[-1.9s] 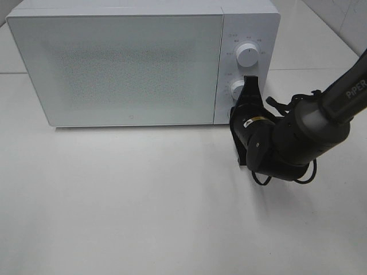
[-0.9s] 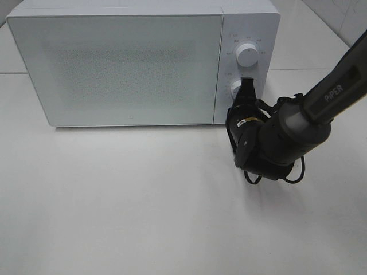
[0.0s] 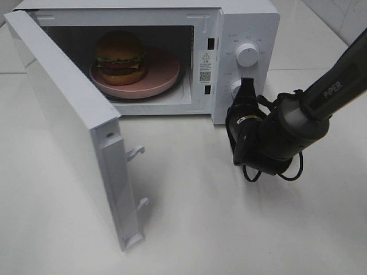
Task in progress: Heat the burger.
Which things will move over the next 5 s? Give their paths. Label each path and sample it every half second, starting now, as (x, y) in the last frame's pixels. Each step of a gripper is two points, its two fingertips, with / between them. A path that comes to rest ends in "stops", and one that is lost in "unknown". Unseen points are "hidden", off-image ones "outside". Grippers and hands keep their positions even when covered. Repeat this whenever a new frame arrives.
white microwave door: (77, 123) (40, 142) stops
right gripper: (235, 111)/(234, 116) (237, 112)/(237, 117) (244, 115)/(244, 120) (231, 120)/(231, 125) (225, 142)/(221, 152) (244, 114)/(240, 137) (247, 100)/(245, 146) (235, 88)/(232, 140) (209, 83)/(208, 135) (180, 79)/(181, 131) (157, 70)/(160, 121)

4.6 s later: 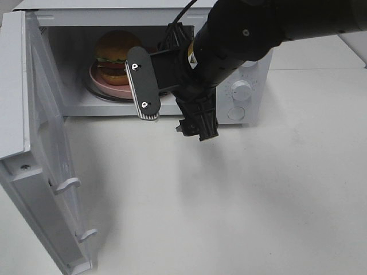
pink plate: (135, 73) (135, 73) (135, 73) (135, 73) (135, 73) (133, 74) (130, 76) (127, 78) (134, 87) (141, 95) (161, 110)
burger: (120, 58) (120, 58) (120, 58) (120, 58) (120, 58) (117, 61) (114, 63) (110, 66) (117, 71) (125, 77) (143, 90)
right gripper: (175, 77)/(177, 129) (153, 68)/(156, 119) (137, 65)/(140, 114) (128, 62)/(131, 111) (130, 62)/(133, 109) (130, 70)/(133, 106) (130, 80)/(132, 102) (130, 91)/(131, 99) (139, 99)/(140, 107) (148, 108)/(149, 116) (172, 125)/(173, 133)

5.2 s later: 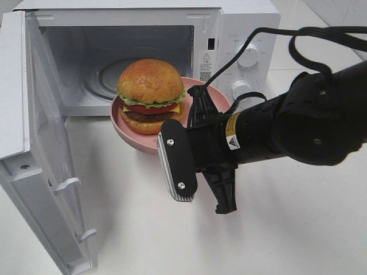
pink plate: (171, 116) (196, 119) (224, 128) (259, 135) (312, 137) (358, 135) (366, 144) hidden hidden hidden (366, 209)
burger: (151, 96) (174, 95) (202, 102) (236, 106) (290, 102) (344, 105) hidden hidden hidden hidden hidden
right gripper: (183, 133)/(183, 141) (215, 142)/(215, 150) (242, 159)/(242, 171) (274, 171)/(274, 187) (319, 172)/(318, 188) outside outside outside outside (350, 199)/(348, 209) (343, 201)/(342, 212)

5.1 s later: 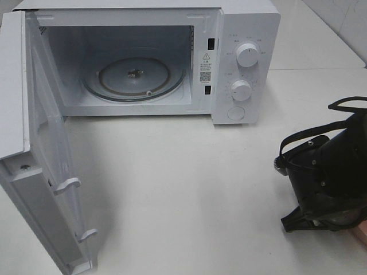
right gripper: (342, 202)/(341, 213) (344, 194)/(339, 212) (346, 184)/(334, 208) outside outside outside outside outside outside outside outside

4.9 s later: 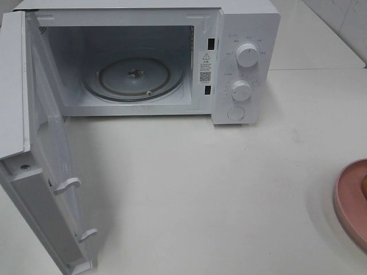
white microwave door: (39, 143) (39, 143) (39, 143) (39, 143) (39, 143) (39, 143) (80, 123) (110, 99) (120, 78) (122, 72) (122, 70)
left gripper: outside outside outside outside outside outside (52, 93)/(54, 99) (85, 82)/(88, 87) (131, 60)/(135, 64) (166, 49)/(170, 52) (185, 46)/(189, 49)

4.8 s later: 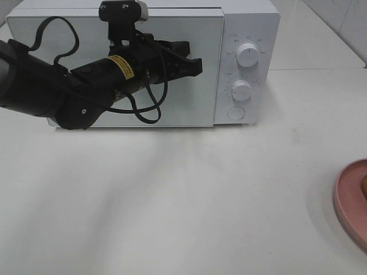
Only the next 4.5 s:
left gripper: (185, 46)/(189, 49) (185, 46)/(189, 50) (162, 125)/(167, 128) (105, 170)/(111, 173) outside outside outside outside outside outside

